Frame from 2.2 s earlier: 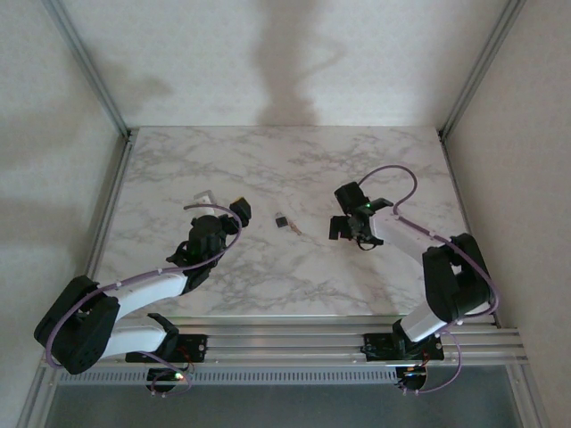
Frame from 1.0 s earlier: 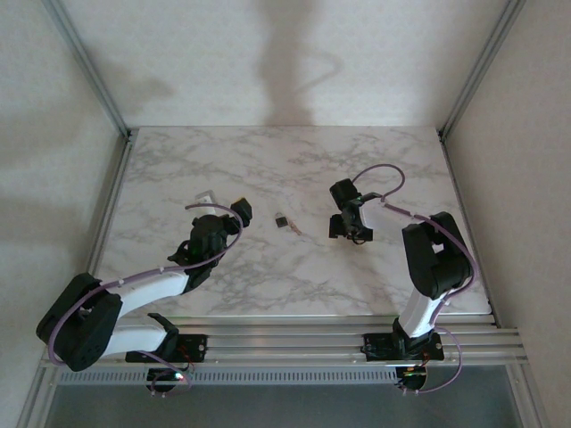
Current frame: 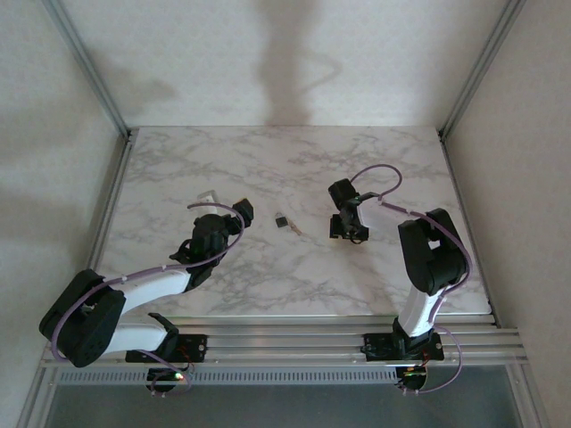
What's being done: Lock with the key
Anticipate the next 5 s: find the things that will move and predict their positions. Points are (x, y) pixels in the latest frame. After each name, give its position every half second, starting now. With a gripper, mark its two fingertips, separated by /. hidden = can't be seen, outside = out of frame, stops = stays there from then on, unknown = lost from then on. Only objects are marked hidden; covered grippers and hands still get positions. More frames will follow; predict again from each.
red padlock: hidden hidden hidden hidden (319, 215) (302, 220) (280, 233) (267, 242) stops
robot's left gripper: (216, 209)/(243, 200) (217, 209)/(244, 199) (218, 210)/(244, 200) (218, 210)/(244, 200) (218, 209)/(244, 200) (226, 208)/(250, 201) (241, 207)/(258, 204) (252, 211)/(266, 210) (263, 215)/(272, 214) (267, 217)/(272, 215) (267, 218)/(272, 216)
robot's right gripper: (338, 233)/(356, 235) (339, 233)/(353, 234) (340, 233)/(351, 234) (338, 233)/(349, 234) (324, 229)/(335, 229) (298, 232)/(306, 231) (280, 251)/(286, 248) (270, 257)/(276, 254) stops

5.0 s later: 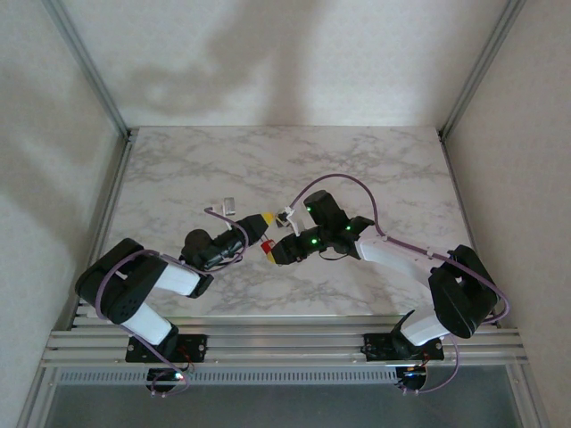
red padlock: (266, 243) (267, 242) (269, 240) (272, 237) (273, 237) (274, 237) (275, 237) (275, 235) stops
robot's right gripper: (269, 258)/(275, 254) (271, 257)/(277, 253) (271, 255)/(278, 252) (274, 251)/(280, 247) (275, 251)/(282, 247) (277, 251)/(284, 247) (277, 251)/(284, 247) (277, 251)/(285, 245) (278, 248)/(286, 242) stops

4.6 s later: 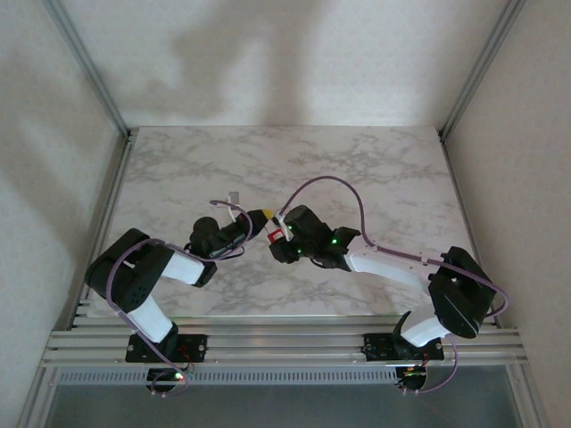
red padlock: (274, 233) (273, 231) (274, 228) (275, 224) (278, 221) (282, 219) (286, 214) (287, 205) (286, 207) (283, 211) (280, 214)
robot's left gripper: (271, 213)/(271, 213) (272, 211)/(272, 211) (273, 209)/(273, 209) (275, 203)/(275, 203) (277, 203)/(277, 202) (282, 201)/(282, 201) (286, 205)/(287, 205) (271, 211)/(279, 212) (252, 205)/(263, 206) (271, 209)/(282, 209) (279, 214)/(289, 213)
robot's right gripper: (276, 246)/(285, 241) (275, 244)/(285, 239) (275, 241)/(285, 237) (277, 236)/(287, 231) (278, 234)/(287, 228) (283, 232)/(292, 227) (284, 228)/(294, 223) (285, 219)/(295, 214) (285, 222)/(295, 217) (280, 229)/(289, 223) (281, 230)/(289, 223)

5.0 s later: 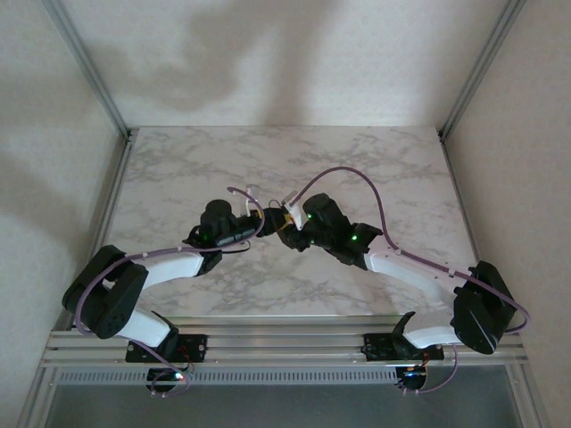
red padlock: (280, 214) (280, 216) (279, 218) (279, 219) (277, 220) (275, 221) (274, 220) (274, 214) (274, 202) stops
small silver key: hidden hidden hidden hidden hidden hidden (286, 231) (287, 224) (288, 211) stops
robot's left gripper: (279, 214)/(288, 213) (286, 216)/(292, 216) (289, 217)/(292, 217) (290, 217)/(292, 216) (289, 217)/(292, 216) (284, 217)/(286, 217) (278, 217)/(281, 216) (278, 208)/(279, 206) (279, 196)/(279, 194) stops
robot's right gripper: (281, 230)/(289, 223) (282, 233)/(291, 225) (283, 233)/(292, 226) (283, 233)/(292, 226) (279, 235)/(293, 222) (275, 232)/(301, 211) (305, 205)/(337, 197) (325, 197)/(350, 202) (329, 195)/(348, 207) (326, 199)/(335, 217) (310, 201)/(316, 219)

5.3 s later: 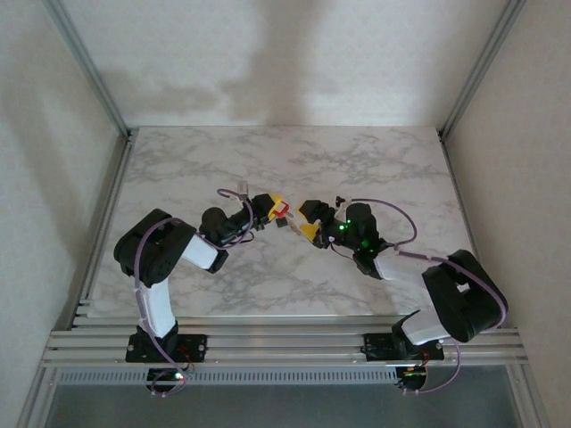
robot's right gripper: (297, 209)/(301, 225) (291, 211)/(293, 223) (290, 212)/(292, 222) (288, 211)/(290, 219) (287, 212)/(288, 218) (287, 213)/(288, 216) (286, 214)/(287, 216) (286, 214)/(287, 215) (287, 217)/(287, 217) stops

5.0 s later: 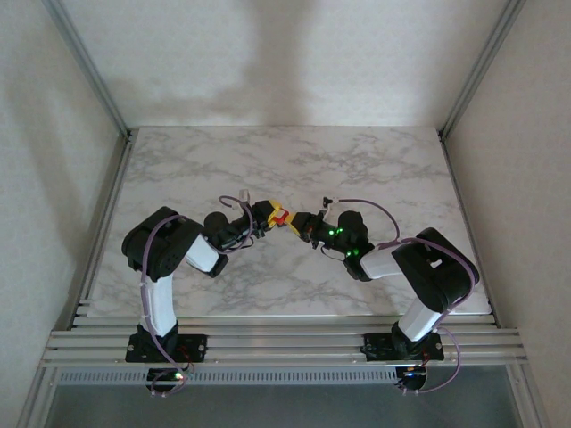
red padlock: (276, 212) (276, 212) (276, 213) (278, 214) (278, 214) (278, 214) (277, 215) (276, 216) (269, 212) (254, 199) (259, 187)
small silver key: (289, 221) (289, 221) (290, 222) (291, 223) (292, 223) (291, 224) (291, 225) (290, 226) (289, 230) (287, 238) (314, 228)
robot's left gripper: (281, 209)/(280, 206) (281, 208)/(280, 204) (281, 208)/(281, 205) (283, 210)/(283, 206) (283, 210)/(283, 207) (283, 210)/(283, 206) (282, 211)/(281, 208) (281, 212)/(280, 208) (277, 209)/(276, 205) (255, 193)/(254, 190) (257, 180)/(258, 177)
robot's right gripper: (287, 219)/(287, 219) (287, 218)/(287, 218) (287, 219)/(287, 219) (290, 222)/(290, 222) (291, 223)/(291, 223) (290, 223)/(290, 223) (290, 226)/(290, 226) (290, 227)/(290, 227) (291, 229)/(291, 229) (290, 241)/(290, 241) (316, 228)/(316, 228)

